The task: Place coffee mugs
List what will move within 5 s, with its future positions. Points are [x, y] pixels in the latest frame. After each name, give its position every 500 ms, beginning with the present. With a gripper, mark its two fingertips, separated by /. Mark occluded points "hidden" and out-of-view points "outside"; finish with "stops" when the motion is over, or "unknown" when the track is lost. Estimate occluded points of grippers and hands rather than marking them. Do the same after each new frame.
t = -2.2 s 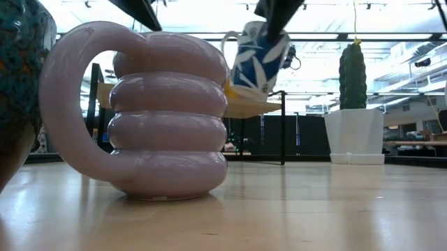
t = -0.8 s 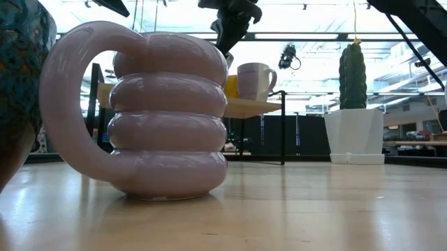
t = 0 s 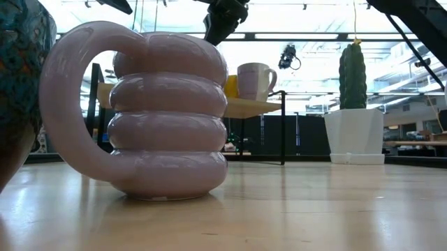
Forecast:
robot's left gripper: [132, 11]/[130, 7] [147, 34]/[147, 34] [156, 48]/[155, 46] [165, 55]/[162, 50] [173, 69]/[170, 63] [173, 65]/[171, 62] [171, 66]/[169, 65] [166, 62]/[164, 60] [169, 65]/[168, 63] [175, 65]/[175, 63] [178, 61]/[180, 59]
robot's right gripper: [204, 52]/[203, 53] [195, 47]/[196, 48] [210, 25]/[209, 28] outside outside outside outside outside outside [264, 21]/[265, 25] [233, 42]/[237, 45]

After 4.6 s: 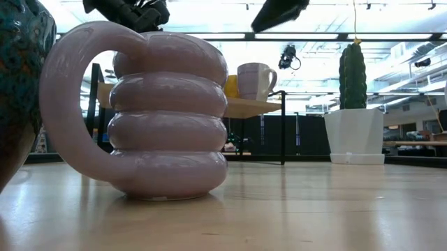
robot's left gripper: [175, 65]/[176, 63] [180, 59]/[181, 57] [192, 63]/[194, 61] [193, 62]/[196, 58] [195, 54]/[198, 47] [196, 52]/[197, 45] [194, 47]/[193, 42] [207, 56]/[208, 52] [213, 52]/[215, 49] [196, 67]/[197, 64] [198, 82]/[201, 81]
robot's right gripper: [254, 28]/[256, 32] [228, 43]/[232, 45] [218, 63]/[223, 64] [218, 67]/[223, 68] [220, 69]/[226, 71] [223, 68]/[228, 70] [225, 58]/[230, 60] [228, 60]/[233, 61] [229, 61]/[234, 62] stops

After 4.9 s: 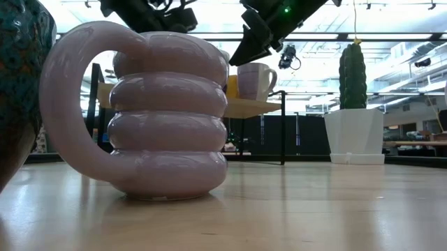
blue and white patterned mug: [212, 72] [216, 73] [220, 74] stops
robot's left gripper: [197, 81]/[200, 80] [203, 79]/[208, 77] [206, 75]/[211, 74] [203, 67]/[207, 66] [204, 65]/[209, 65] [202, 54]/[201, 50] [150, 15]/outside [146, 19]/outside [157, 18]/outside [169, 11]/outside [178, 33]/[172, 0]
robot's right gripper: [231, 63]/[236, 64] [233, 65]/[238, 65] [235, 60]/[239, 59] [234, 61]/[239, 61] [234, 61]/[239, 61] [251, 38]/[252, 40] [274, 51]/[273, 55] [274, 53]/[274, 55] [277, 59]/[276, 59] [278, 69]/[277, 67] [277, 70]/[276, 69]

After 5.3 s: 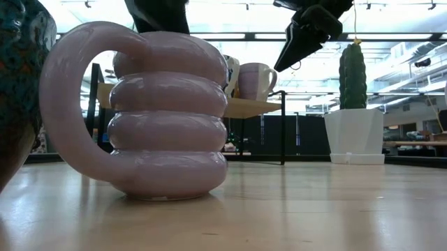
pink ribbed mug: [145, 112] [145, 112] [156, 116] [169, 109] [171, 56] [169, 52] [170, 63] [169, 67] [168, 69] stops
robot's left gripper: [182, 39]/[179, 7] [189, 56]/[187, 30] [182, 83]/[179, 69] [177, 87]/[176, 87] [173, 20]/[172, 18] [177, 31]/[177, 30] [180, 44]/[180, 43] [171, 52]/[171, 51] [170, 55]/[170, 53] [174, 56]/[174, 52] [175, 36]/[173, 32]
robot's right gripper: [277, 70]/[276, 69] [277, 70]/[276, 69] [277, 69]/[276, 68] [287, 69]/[286, 69] [293, 61]/[292, 62] [295, 58]/[294, 59] stops

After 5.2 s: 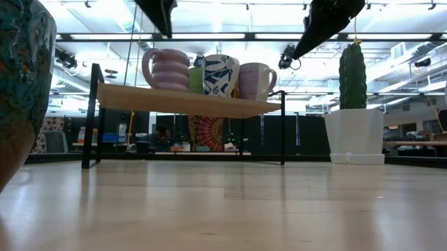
robot's left gripper: [170, 38]/[166, 36] [150, 67]/[145, 66] [140, 66]/[139, 68] [156, 40]/[157, 36] [175, 46]/[181, 42] [178, 66]/[183, 63] [170, 68]/[171, 67] [161, 64]/[160, 63] [164, 62]/[162, 62] stops
robot's right gripper: [295, 57]/[293, 59] [295, 55]/[293, 57] [294, 52]/[292, 54] [293, 51]/[291, 53] [291, 49]/[290, 52] stops

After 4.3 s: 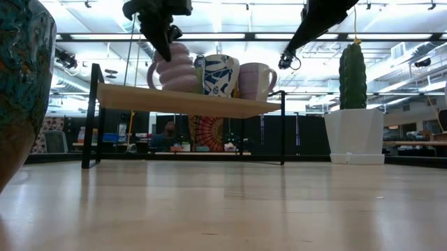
pink ribbed mug: [175, 69] [174, 71] [173, 72] [173, 73] [173, 73] [170, 72] [163, 71] [156, 70] [157, 71] [160, 72] [162, 73]
robot's left gripper: [171, 61]/[170, 60] [164, 64]/[161, 63] [167, 64]/[161, 64] [167, 57]/[164, 56] [183, 50]/[188, 46] [183, 62]/[186, 60] [173, 64]/[174, 63] [158, 62]/[157, 62] [152, 46]/[151, 46] [161, 55]/[161, 55] [167, 62]/[168, 62]

